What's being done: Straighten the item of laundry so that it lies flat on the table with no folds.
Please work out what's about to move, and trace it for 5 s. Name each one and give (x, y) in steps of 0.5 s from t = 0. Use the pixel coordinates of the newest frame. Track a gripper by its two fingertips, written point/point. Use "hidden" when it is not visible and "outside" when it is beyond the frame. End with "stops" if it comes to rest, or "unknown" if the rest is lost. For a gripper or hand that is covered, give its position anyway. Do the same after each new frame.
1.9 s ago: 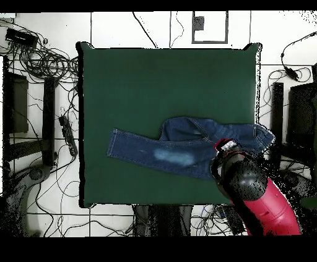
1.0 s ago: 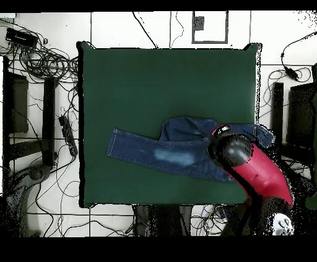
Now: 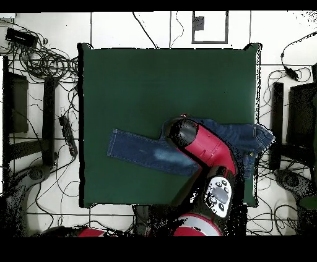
gripper: (189, 122)/(194, 131) (188, 119)/(193, 128) (180, 111)/(185, 119) (165, 112)/(170, 120) (157, 111)/(162, 120) (153, 122)/(160, 129) (153, 129)/(160, 133) (167, 127)/(174, 131) (168, 126)/(175, 130) (161, 119)/(169, 124) (160, 116)/(168, 121)

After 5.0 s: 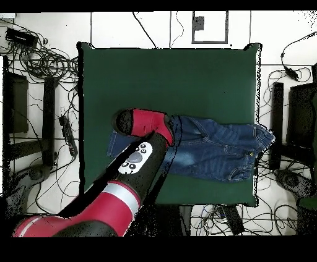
blue denim jeans: (196, 148) (196, 148) (196, 148) (196, 148) (196, 148) (196, 148) (195, 145) (195, 139) (198, 135) (200, 134) (197, 133)
gripper: (160, 116)/(168, 121) (158, 120)/(166, 125) (160, 127)/(167, 131) (164, 128)/(171, 133) (171, 128)/(172, 129) (169, 127)/(169, 127) (164, 116)/(164, 116) (167, 95)/(167, 95) (195, 72)/(195, 72) (199, 71)/(199, 71) (177, 81)/(177, 81)

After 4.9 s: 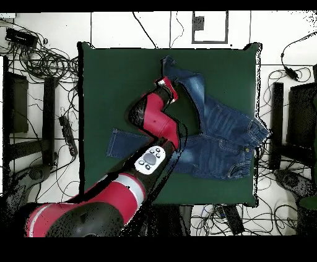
blue denim jeans: (198, 133) (194, 133) (188, 134) (186, 132) stops
gripper: (181, 79)/(181, 79) (163, 88)/(163, 88) (149, 105)/(149, 105) (144, 99)/(144, 99) (144, 107)/(152, 112) (149, 121)/(157, 128) (153, 115)/(160, 122) (146, 100)/(153, 107) (135, 101)/(140, 110) (131, 85)/(135, 95) (150, 60)/(152, 71)

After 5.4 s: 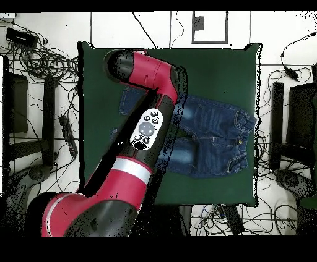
gripper: (149, 60)/(150, 71) (138, 71)/(138, 81) (131, 76)/(131, 86) (129, 80)/(129, 90) (126, 89)/(126, 98) (126, 92)/(126, 95) (126, 94)/(126, 94) (124, 92)/(124, 93) (116, 90)/(116, 90) (112, 89)/(112, 90) (110, 89)/(110, 90)

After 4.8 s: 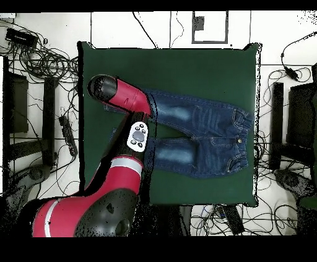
gripper: (110, 89)/(110, 90) (109, 86)/(109, 92) (104, 88)/(105, 97) (99, 101)/(99, 110) (101, 119)/(102, 128) (105, 132)/(107, 142) (114, 141)/(116, 150) (118, 141)/(119, 150) (118, 142)/(118, 143) (118, 141)/(118, 141) (113, 142)/(113, 142)

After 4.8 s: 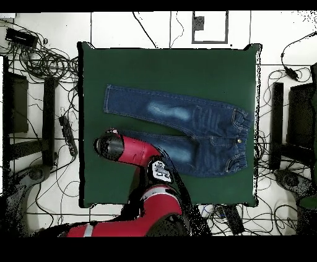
blue denim jeans: (180, 131) (178, 131) (178, 132) (178, 132) (177, 134) (175, 135) stops
gripper: (116, 141)/(116, 141) (108, 146)/(108, 146) (107, 153)/(107, 153) (112, 158)/(112, 158) (108, 164)/(108, 164) (104, 178)/(104, 178) (107, 182)/(107, 183) (105, 177)/(108, 185) (94, 167)/(98, 175) (93, 157)/(97, 165) (107, 155)/(111, 163)

